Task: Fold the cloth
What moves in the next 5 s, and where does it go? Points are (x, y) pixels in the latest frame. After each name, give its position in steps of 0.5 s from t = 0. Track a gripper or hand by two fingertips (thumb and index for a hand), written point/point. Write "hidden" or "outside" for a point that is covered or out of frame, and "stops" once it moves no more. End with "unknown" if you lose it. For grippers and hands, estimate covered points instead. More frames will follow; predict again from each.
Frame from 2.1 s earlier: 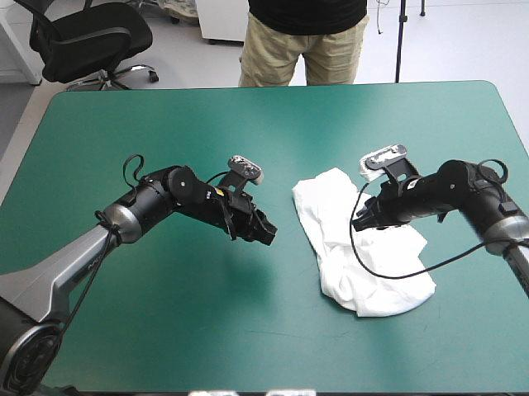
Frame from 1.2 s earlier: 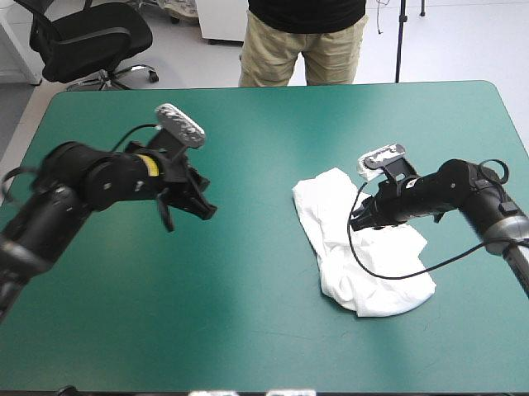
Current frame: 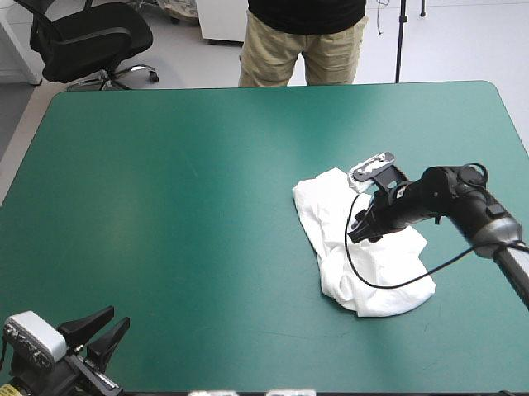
white T-shirt: (364, 246) (364, 246) (352, 245) (285, 260) (240, 272) stops
left gripper: (112, 308)/(129, 319) (112, 306)/(129, 318) (113, 304)/(128, 315) (112, 302)/(127, 313) (100, 304)/(121, 312) (82, 310)/(110, 312) (73, 309)/(105, 309) (118, 270)/(137, 282) (145, 265)/(154, 275) (159, 269)/(162, 274) (159, 269)/(162, 274)
right gripper: (357, 217)/(372, 240) (352, 219)/(356, 224) (321, 220)/(324, 224) (243, 250)/(246, 255) (227, 254)/(234, 263) (277, 226)/(291, 243) (325, 204)/(345, 227) (355, 214)/(373, 237) (377, 227)/(393, 249) (376, 230)/(388, 251) (336, 212)/(346, 235)

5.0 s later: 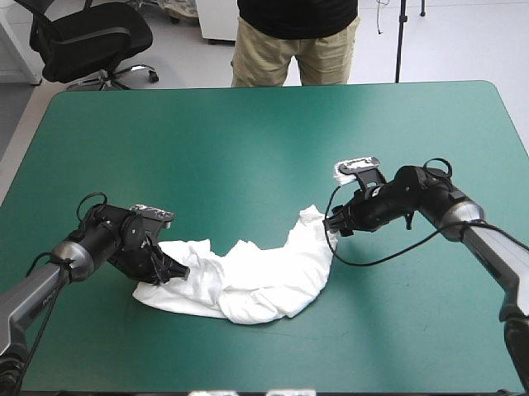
white T-shirt: (241, 276) (242, 271) (245, 247) (232, 150) (224, 151) (236, 194) (262, 207) (268, 204) stops
left gripper: (159, 269)/(162, 274) (158, 262)/(162, 267) (156, 227)/(159, 232) (110, 119)/(113, 123) (33, 96)/(34, 101) (79, 127)/(82, 132) (169, 146)/(171, 150) (197, 144)/(204, 150) (188, 177)/(202, 188) (192, 237)/(211, 249) (203, 263)/(219, 273)
right gripper: (335, 211)/(345, 234) (330, 217)/(333, 225) (335, 189)/(337, 194) (363, 96)/(362, 101) (402, 88)/(401, 94) (386, 140)/(385, 146) (364, 158)/(365, 163) (362, 135)/(368, 150) (375, 120)/(387, 146) (384, 117)/(397, 146) (381, 139)/(392, 164)

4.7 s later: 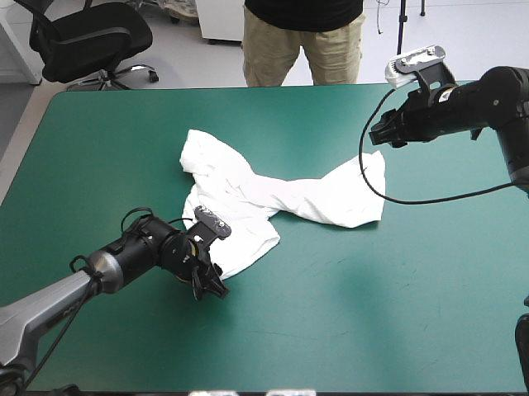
white T-shirt: (269, 205) (269, 204) (269, 204) (276, 195) (285, 183) (292, 171) (228, 137) (233, 157) (281, 197) (297, 213) (294, 213)
left gripper: (198, 261)/(220, 272) (205, 265)/(218, 273) (212, 270)/(217, 274) (198, 234)/(202, 238) (180, 188)/(183, 192) (160, 141)/(162, 145) (41, 36)/(42, 41) (37, 22)/(38, 27) (154, 85)/(157, 89) (215, 122)/(218, 126) (197, 98)/(206, 102)
right gripper: (384, 117)/(398, 146) (379, 152)/(389, 175) (375, 186)/(381, 203) (377, 175)/(382, 187) (382, 151)/(385, 160) (387, 127)/(388, 132) (427, 54)/(426, 63) (467, 46)/(466, 54) (437, 94)/(437, 100) (389, 119)/(392, 124) (382, 81)/(390, 98)

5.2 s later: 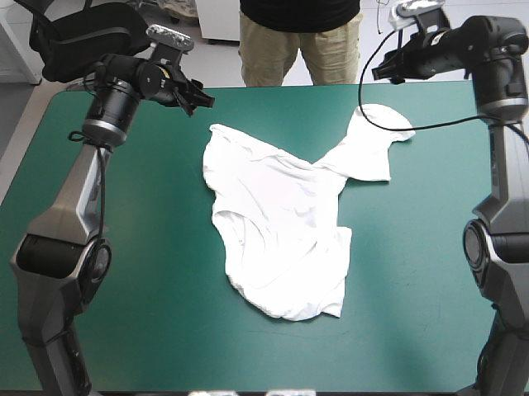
white T-shirt: (294, 213) (294, 213) (294, 213) (294, 213) (294, 213) (294, 213) (294, 213) (294, 213) (279, 195) (259, 172) (244, 153)
left gripper: (187, 83)/(201, 87) (183, 106)/(197, 112) (189, 126)/(201, 136) (199, 143)/(208, 159) (204, 151)/(210, 161) (208, 158)/(211, 162) (208, 158)/(211, 162) (208, 158)/(211, 162) outside outside outside
right gripper: (386, 58)/(397, 82) (399, 124)/(414, 151) (399, 165)/(415, 194) (393, 195)/(407, 227) (362, 224)/(377, 253) (334, 253)/(352, 277) (331, 275)/(343, 289) (328, 296)/(334, 302) outside outside outside

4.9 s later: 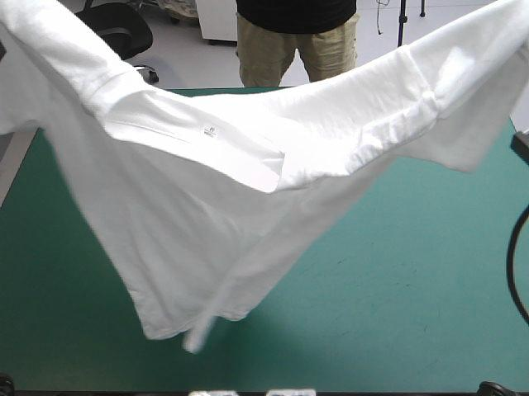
white T-shirt: (241, 151) (267, 172) (282, 186) (280, 193) (279, 200) stops
left gripper: outside outside (179, 49)/(182, 53) (188, 76)/(195, 80) (187, 83)/(201, 88) (171, 83)/(185, 89) (143, 128)/(156, 136) (157, 220)/(168, 237) (170, 256)/(180, 274) (182, 267)/(185, 274) (184, 269)/(186, 274)
right gripper: outside outside (387, 54)/(388, 59) (381, 72)/(384, 82) (372, 81)/(381, 102) (387, 79)/(400, 106) (408, 140)/(422, 172) (401, 179)/(416, 207) (397, 192)/(412, 219) (395, 200)/(410, 225) (367, 239)/(379, 264)
hand on the left: outside outside outside outside outside outside outside outside (235, 40)/(229, 49) (281, 27)/(272, 34) (237, 14)/(229, 25)
hand on the right: outside outside outside outside outside outside outside outside (312, 58)/(312, 65) (237, 26)/(240, 35) (180, 28)/(188, 35)

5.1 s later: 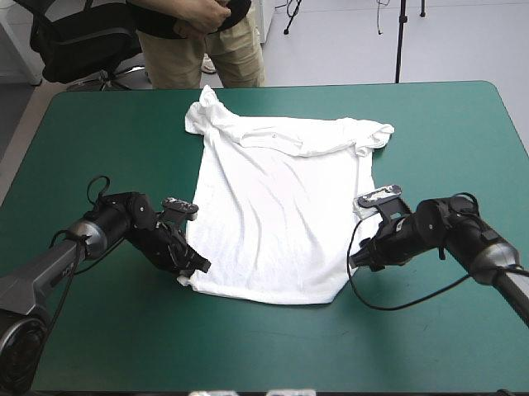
white T-shirt: (280, 200) (280, 200) (278, 191) (289, 176) (272, 176) (227, 182) (257, 203) (277, 218) (281, 224) (285, 230) (286, 233)
left gripper: (184, 269)/(186, 274) (184, 269)/(186, 274) (178, 235)/(181, 240) (156, 154)/(158, 159) (122, 94)/(123, 99) outside outside (156, 77)/(160, 81) (154, 93)/(162, 97) (151, 109)/(165, 113) (145, 222)/(160, 234)
right gripper: (363, 243)/(375, 269) (360, 243)/(363, 250) (362, 228)/(364, 233) (381, 177)/(382, 183) (431, 117)/(431, 124) (451, 99)/(450, 107) (397, 113)/(398, 119) (370, 120)/(373, 128) (380, 116)/(387, 134) (390, 113)/(402, 140) (395, 203)/(411, 229)
hand on the left: (230, 12)/(222, 24) (239, 10)/(231, 21) (243, 11)/(235, 20) (247, 10)/(239, 19) stops
hand on the right: (175, 29)/(183, 35) (183, 26)/(191, 34) (186, 27)/(194, 34) (188, 27)/(197, 34) stops

